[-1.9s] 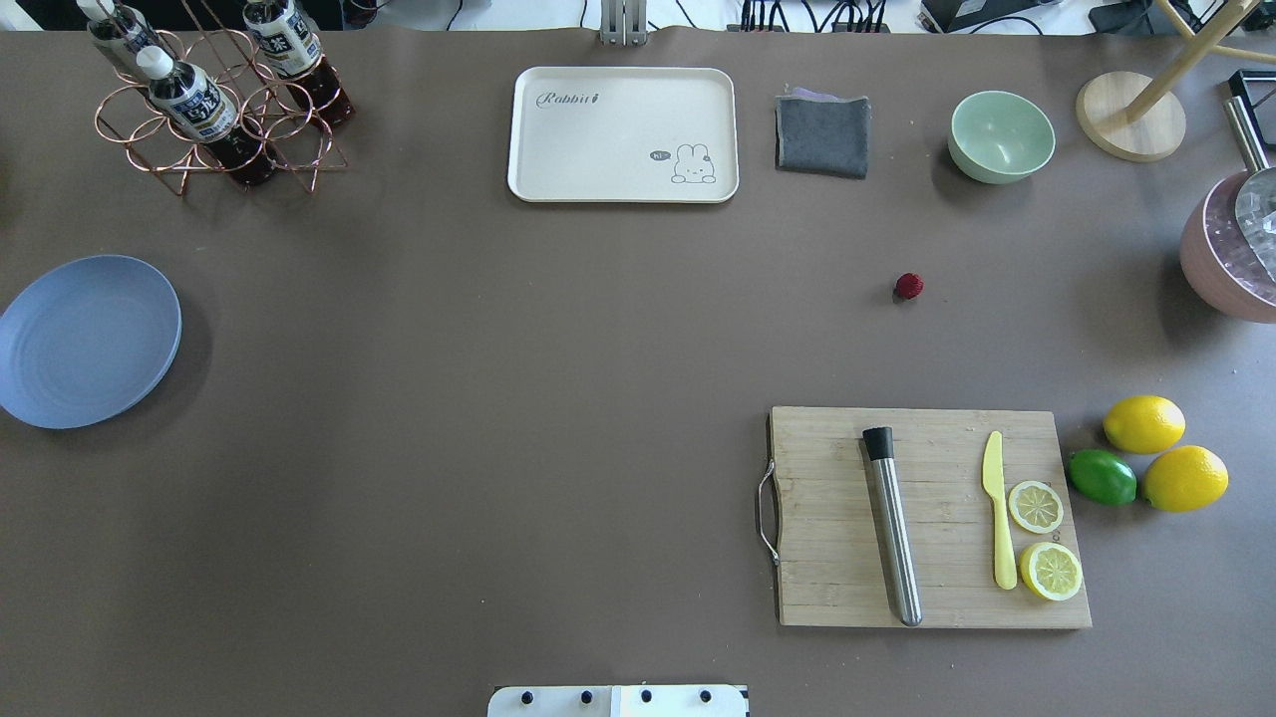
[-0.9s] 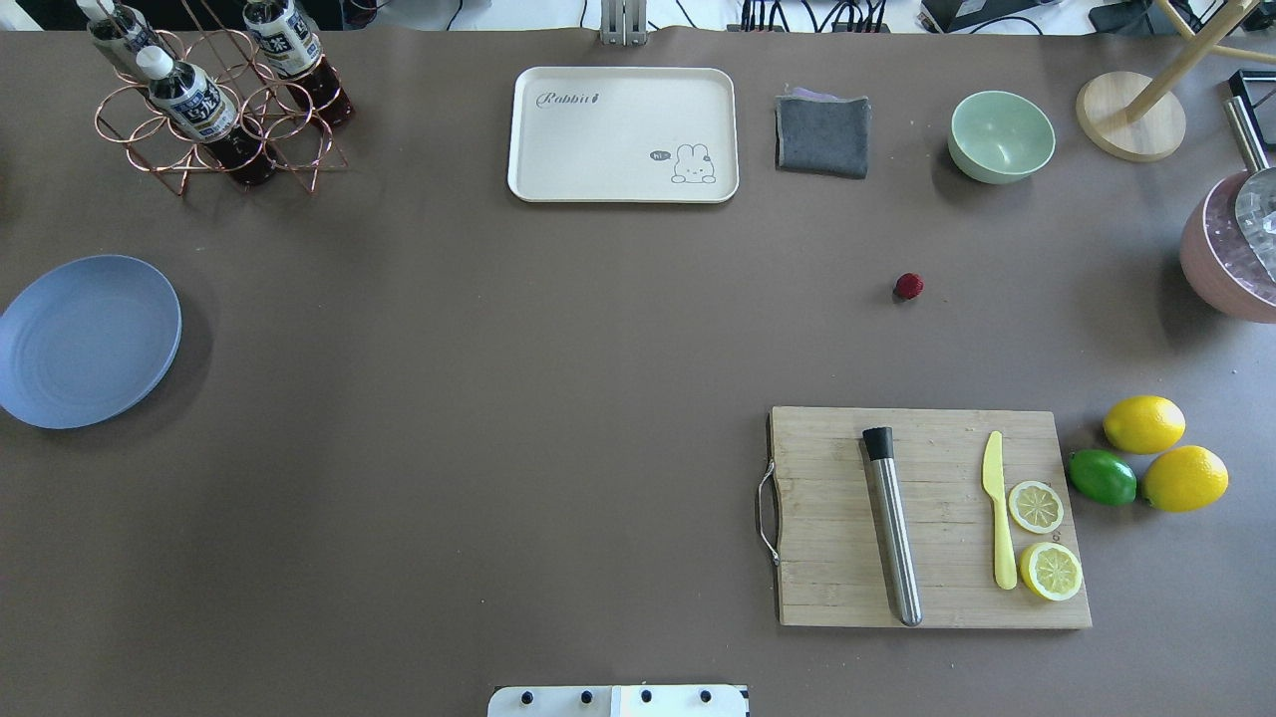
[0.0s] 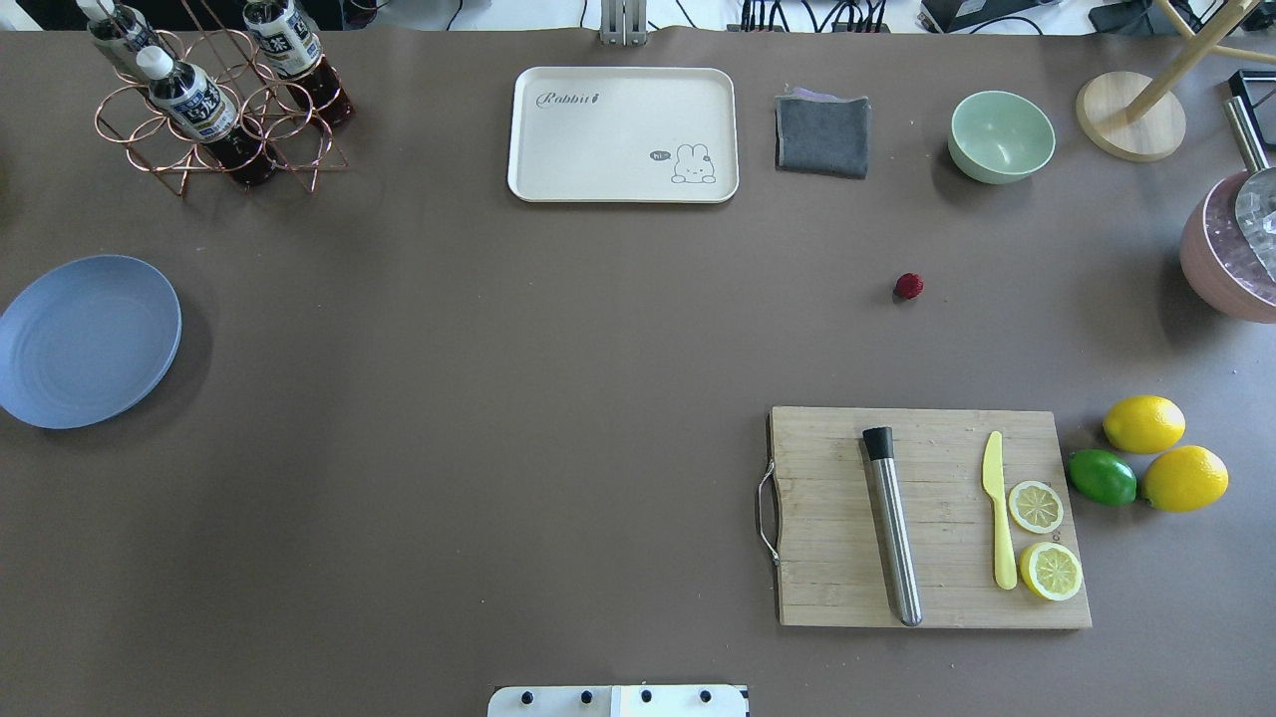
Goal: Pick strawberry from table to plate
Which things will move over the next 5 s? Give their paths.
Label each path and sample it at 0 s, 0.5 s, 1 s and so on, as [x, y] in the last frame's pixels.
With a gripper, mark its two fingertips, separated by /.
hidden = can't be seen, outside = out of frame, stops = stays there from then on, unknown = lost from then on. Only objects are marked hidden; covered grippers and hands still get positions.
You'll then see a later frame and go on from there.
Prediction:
robot's right gripper: outside outside outside outside outside outside outside outside outside [1269, 177]/outside [1210, 172]/outside

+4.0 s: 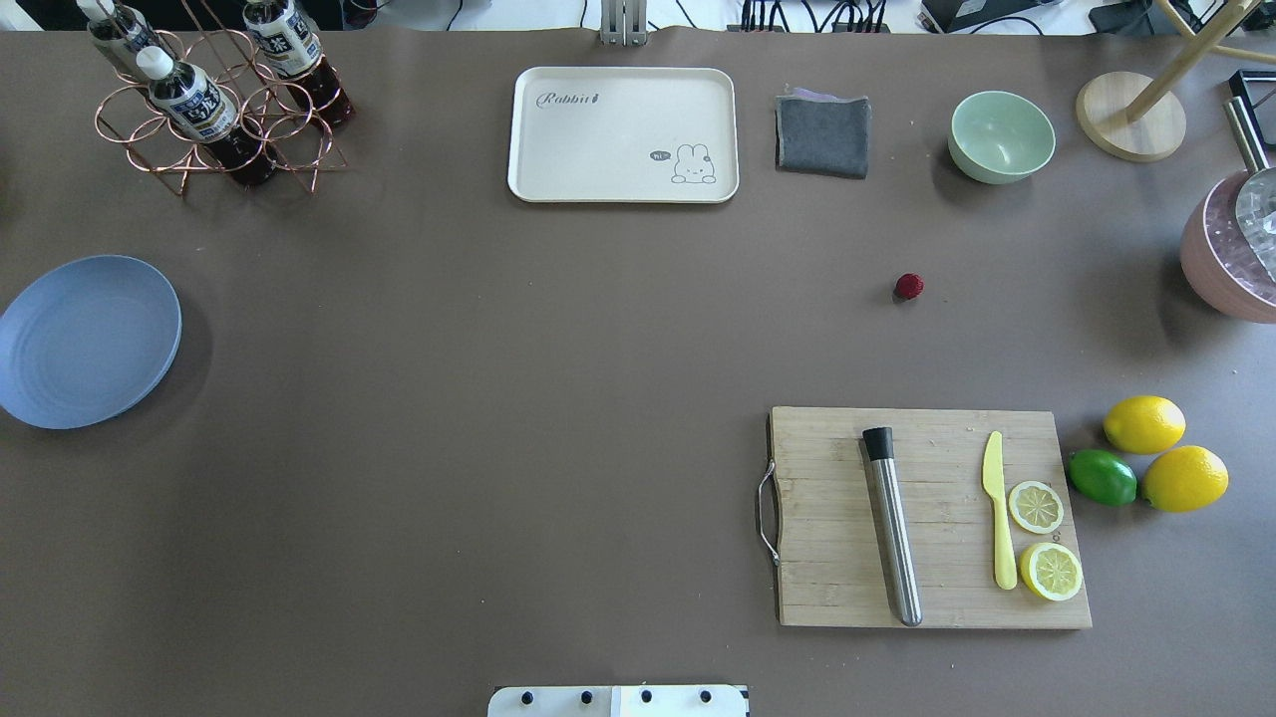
blue plate: [86, 341] [86, 341] [86, 341] [86, 341] [86, 341] [86, 341] [86, 341] [86, 343] [87, 358] [100, 335] [159, 290]
robot's left gripper: outside outside outside outside/[6, 312] outside/[28, 329] outside/[42, 346] outside/[40, 353] outside/[35, 359] [13, 368]/[21, 368] [25, 332]/[28, 332] [80, 274]/[82, 273]
robot's right gripper: outside [1269, 177]/outside [1210, 172]/outside [1169, 170]/[1248, 180] [1115, 190]/[1193, 199] [1099, 198]/[1176, 206] stops

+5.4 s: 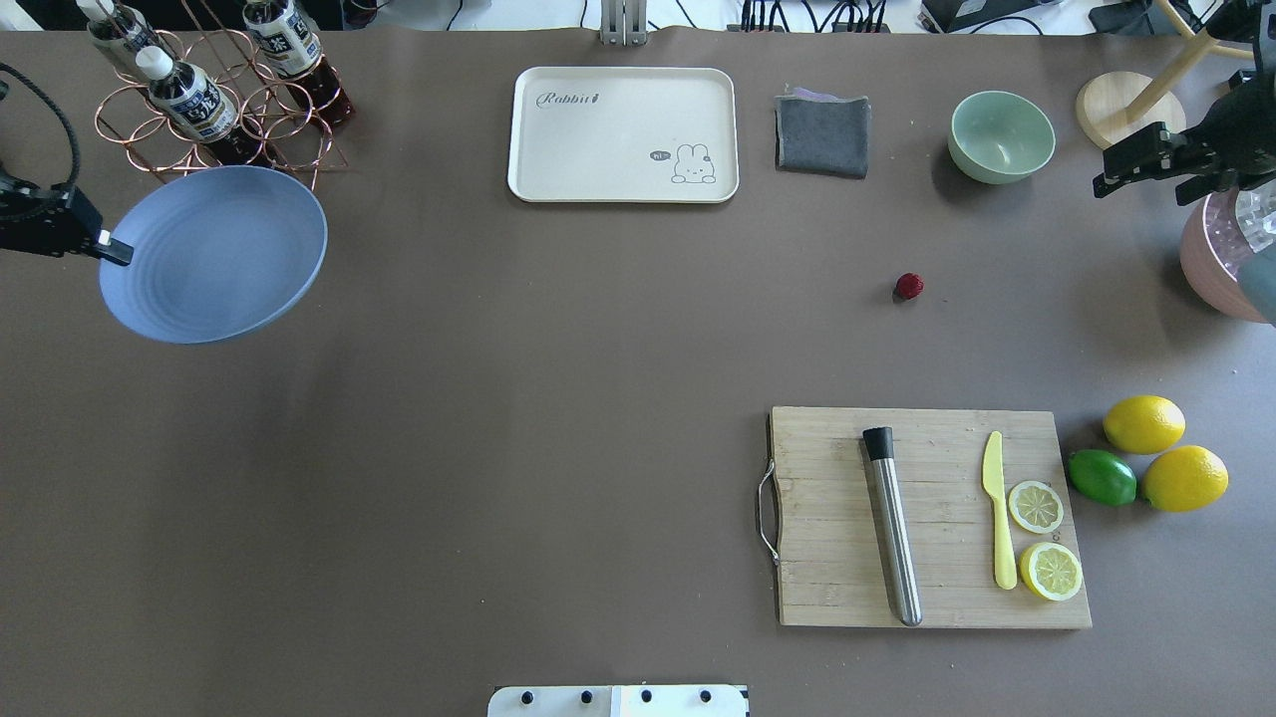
blue plate: [213, 255] [452, 291] [566, 334] [626, 375] [642, 396] [630, 384] [622, 375] stops
red strawberry: [907, 287] [907, 287] [907, 287] [907, 287] [907, 287] [907, 287] [907, 287] [907, 287] [908, 286] [909, 285] [881, 252]
robot's left gripper: [201, 273]/[204, 272] [363, 303]/[366, 301] [484, 355]/[487, 354] [561, 407]/[564, 406] [556, 408]/[559, 407] [547, 401]/[550, 401] [529, 383]/[542, 380] [495, 381]/[558, 366] [491, 377]/[557, 361] [486, 365]/[551, 348] [451, 323]/[517, 307]
robot's right gripper: [1086, 193]/[1164, 198] [1014, 210]/[1091, 211] [968, 241]/[1042, 244] [938, 262]/[1010, 266] [922, 275]/[991, 280] [910, 281]/[979, 285] [892, 273]/[960, 276] [885, 277]/[953, 280] [881, 276]/[933, 278] [896, 279]/[920, 280] [875, 244]/[899, 245]

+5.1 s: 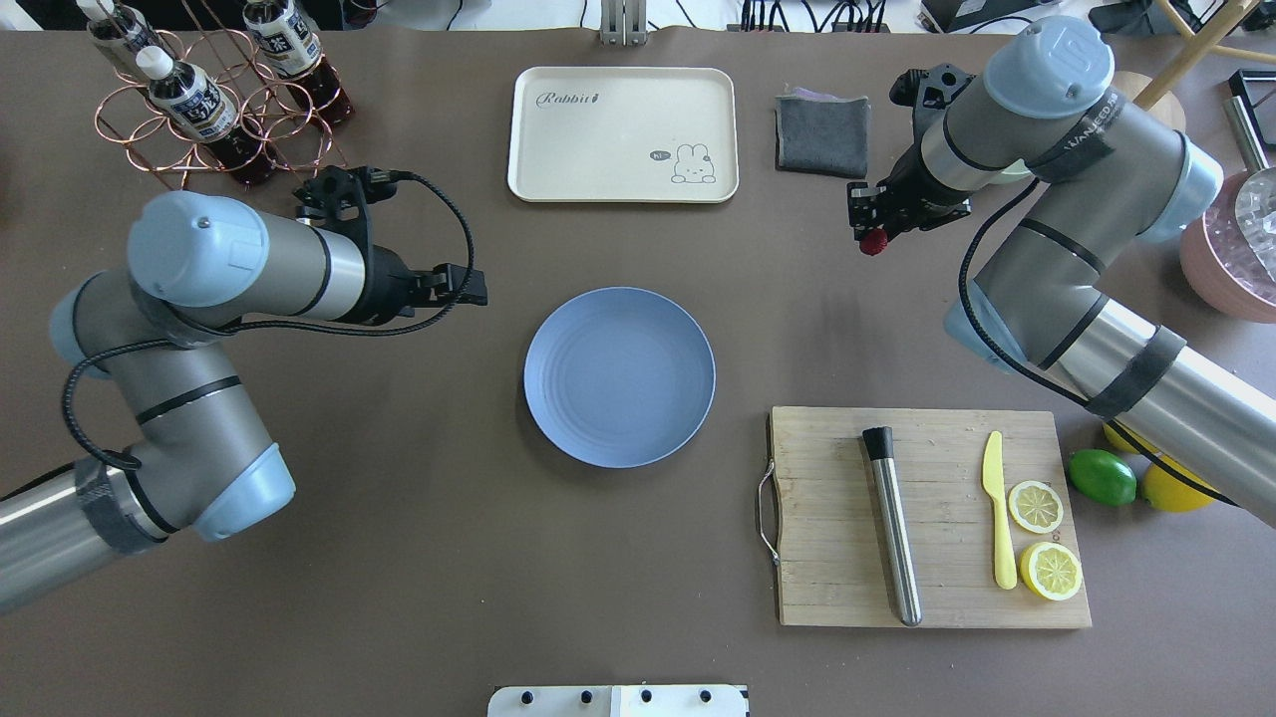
red strawberry: [871, 241] [787, 269] [688, 327] [642, 362] [620, 370] [620, 383] stops
robot's left gripper: [418, 309]/[484, 297] [246, 260]/[314, 277] [82, 264]/[154, 283] outside outside outside outside outside outside outside outside
robot's right gripper: [858, 236]/[882, 237] [775, 259]/[800, 260] [672, 320]/[699, 320] [621, 358]/[647, 356] [608, 368]/[633, 365] [609, 382]/[634, 379] [597, 369]/[664, 363] [686, 313]/[765, 311] [946, 244]/[1028, 234] [1239, 255]/outside outside

